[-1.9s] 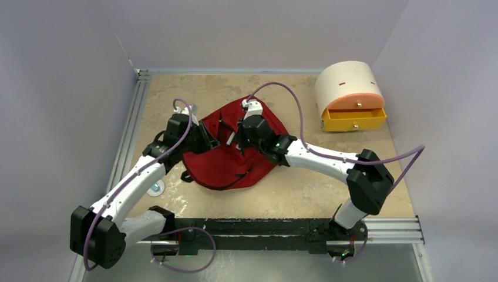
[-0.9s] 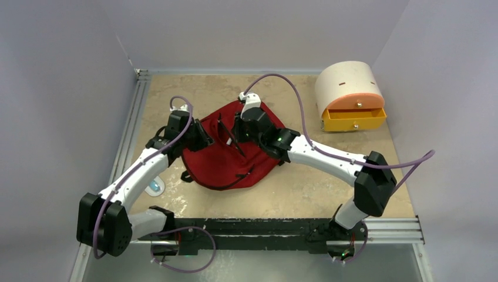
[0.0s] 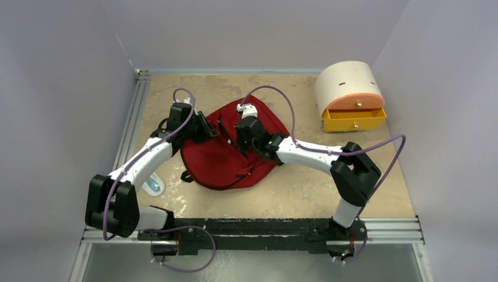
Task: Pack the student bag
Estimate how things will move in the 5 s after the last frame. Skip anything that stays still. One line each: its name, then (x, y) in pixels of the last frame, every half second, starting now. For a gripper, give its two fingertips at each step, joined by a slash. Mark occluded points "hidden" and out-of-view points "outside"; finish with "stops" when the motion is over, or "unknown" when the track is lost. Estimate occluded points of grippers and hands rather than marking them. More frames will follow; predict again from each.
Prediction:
robot's left gripper: (215, 135)/(218, 133) (215, 130)/(220, 127) (203, 123)/(208, 120) (204, 131)/(208, 128) (205, 132)/(209, 130) (206, 133)/(209, 131) (206, 134)/(209, 131) (205, 133)/(208, 130) (206, 132)/(210, 127) (208, 126)/(212, 119) (211, 124)/(214, 117)
robot's right gripper: (237, 141)/(239, 141) (232, 141)/(238, 140) (232, 127)/(240, 125) (214, 118)/(222, 116) (212, 121)/(221, 119) (214, 118)/(223, 117) (216, 120)/(217, 120) (219, 116)/(219, 116) (219, 112)/(219, 112) (222, 115)/(222, 115) (223, 111)/(223, 111)

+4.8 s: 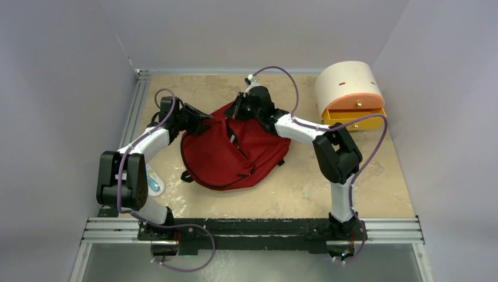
robot's left gripper: (210, 125)/(213, 118) (215, 123)/(218, 116) (214, 121)/(217, 113) (217, 123)/(219, 115) (220, 122)/(221, 118) (221, 120)/(221, 120) (221, 120)/(221, 120) (219, 122)/(219, 122) (217, 125)/(217, 124) (211, 125)/(211, 124) (210, 128)/(210, 128)
robot's right gripper: (225, 113)/(225, 113) (222, 112)/(222, 112) (223, 111)/(223, 111) (223, 111)/(223, 111) (224, 114)/(224, 114) (226, 117)/(226, 117) (228, 120)/(228, 120) (226, 125)/(226, 125) (227, 131)/(227, 131) (231, 138)/(231, 138) (241, 145)/(241, 145)

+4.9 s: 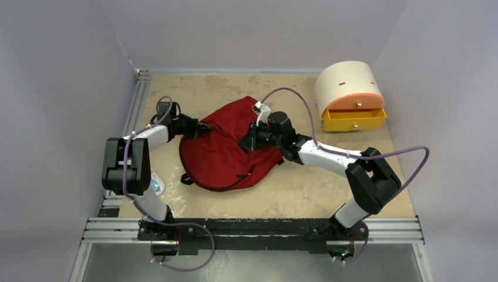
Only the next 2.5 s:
robot's left gripper: (210, 127)/(210, 127) (208, 128)/(208, 128) (208, 126)/(209, 126) (190, 105)/(197, 96) (168, 115)/(184, 111) (168, 140)/(184, 137)
robot's right gripper: (238, 144)/(238, 144) (248, 153)/(248, 153) (250, 155)/(250, 155) (258, 133)/(265, 132) (276, 117)/(296, 113) (302, 127)/(322, 126)

